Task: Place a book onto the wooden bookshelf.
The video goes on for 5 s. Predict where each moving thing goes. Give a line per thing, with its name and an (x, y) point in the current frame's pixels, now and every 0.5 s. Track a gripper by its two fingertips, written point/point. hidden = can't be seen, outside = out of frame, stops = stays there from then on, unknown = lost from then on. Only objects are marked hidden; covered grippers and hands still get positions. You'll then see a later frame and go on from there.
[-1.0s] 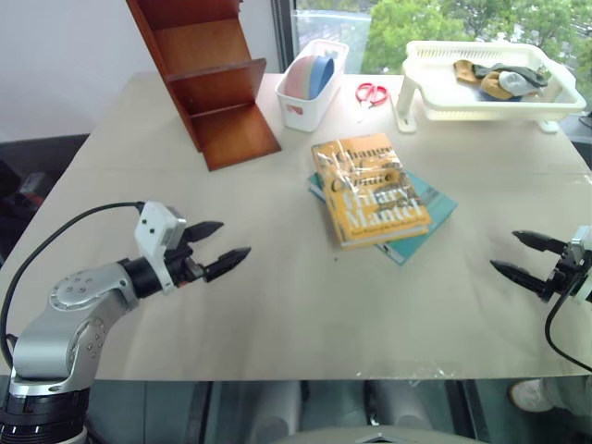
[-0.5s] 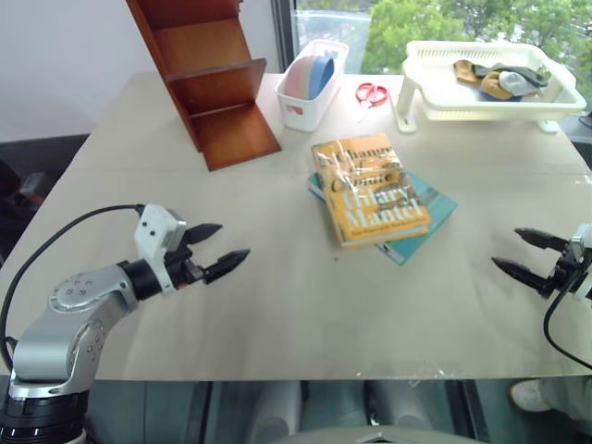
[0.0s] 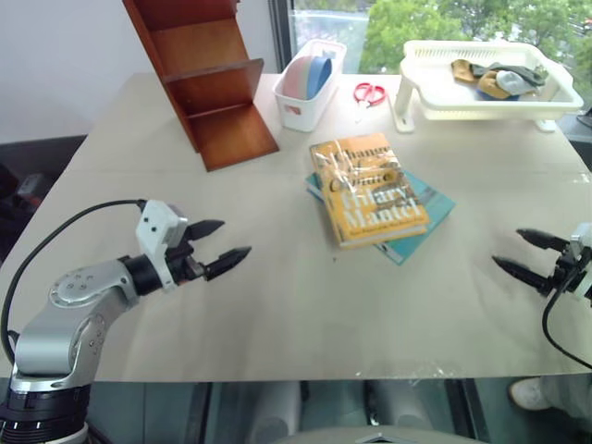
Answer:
orange hardcover book: (367, 190) (367, 190) (351, 196) (328, 226) (328, 226) (331, 225) (330, 222) (313, 158) (317, 56) (301, 23) (298, 19)
teal hardcover book: (381, 198) (381, 198) (368, 205) (348, 230) stops
left gripper: (225, 222)/(252, 247) (227, 194)/(244, 234) (215, 194)/(234, 236) (214, 207)/(233, 246) (265, 256)/(281, 261) (287, 242)/(289, 259) (297, 239)/(296, 253) (283, 178)/(282, 189) (283, 71)/(275, 76) (270, 20)/(262, 29) (276, 17)/(270, 27)
right gripper: (516, 230)/(492, 257) (474, 183)/(449, 197) (423, 198)/(398, 216) (401, 215)/(381, 241) (456, 195)/(437, 228) (460, 202)/(440, 234) (463, 203)/(443, 235) (470, 189)/(457, 222) (496, 158)/(509, 188) (508, 146)/(528, 174) (511, 145)/(526, 174)

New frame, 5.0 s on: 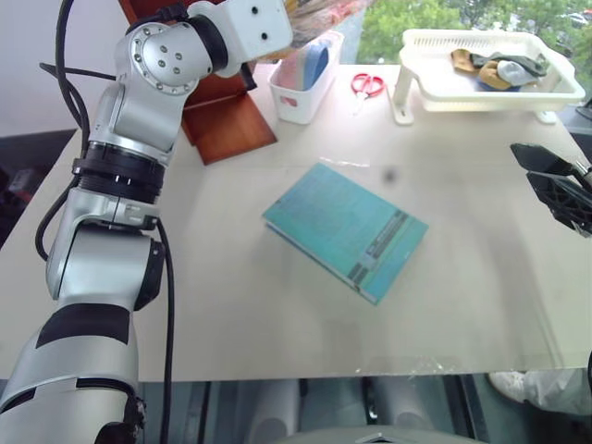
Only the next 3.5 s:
orange hardcover book: (298, 19) (233, 4) (231, 24) (227, 39) stops
left gripper: (276, 17)/(270, 27) (225, 0)/(224, 11) (215, 9)/(217, 29) (207, 13)/(211, 41) (190, 6)/(196, 50) (198, 0)/(209, 80) (192, 130)/(224, 187) (227, 218)/(269, 237)
right gripper: (511, 145)/(526, 174) (516, 137)/(533, 166) (503, 135)/(518, 163) (495, 134)/(510, 162) (496, 130)/(512, 157) (505, 114)/(520, 140) (538, 111)/(547, 138) (530, 181)/(518, 204)

